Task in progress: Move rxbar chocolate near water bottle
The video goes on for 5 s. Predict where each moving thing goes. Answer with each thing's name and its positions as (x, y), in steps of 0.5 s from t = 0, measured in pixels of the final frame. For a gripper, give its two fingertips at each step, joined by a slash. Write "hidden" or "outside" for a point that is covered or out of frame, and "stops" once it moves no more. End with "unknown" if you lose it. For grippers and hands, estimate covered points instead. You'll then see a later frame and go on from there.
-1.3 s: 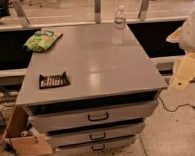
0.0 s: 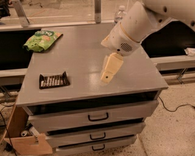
black rxbar chocolate bar: (54, 81) (54, 81) (54, 81) (54, 81) (54, 81) (54, 81) (55, 80) (55, 79) (55, 78) (59, 73) (70, 60)
robot gripper: (103, 84)/(102, 43) (96, 85)/(96, 45) (89, 87)/(91, 48) (75, 89)/(80, 53) (65, 91)/(71, 57) (55, 92)/(62, 61) (50, 88)/(56, 66) (48, 82)/(52, 70) (47, 80)/(50, 71) (51, 76)/(54, 66) (62, 63)/(65, 52)

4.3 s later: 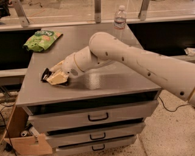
black rxbar chocolate bar: (55, 78) (66, 64) (78, 51) (93, 48) (110, 46) (123, 45) (127, 46) (129, 46) (129, 47) (127, 49) (126, 50)
robot gripper: (47, 80)/(50, 71) (58, 67)/(61, 57) (69, 55)/(72, 42) (86, 51)/(88, 39) (103, 48)/(105, 37) (116, 47)/(119, 37) (121, 47)/(124, 38) (123, 46)/(126, 39) (122, 48)/(126, 40) (121, 51)/(127, 39) (122, 53)/(133, 31)

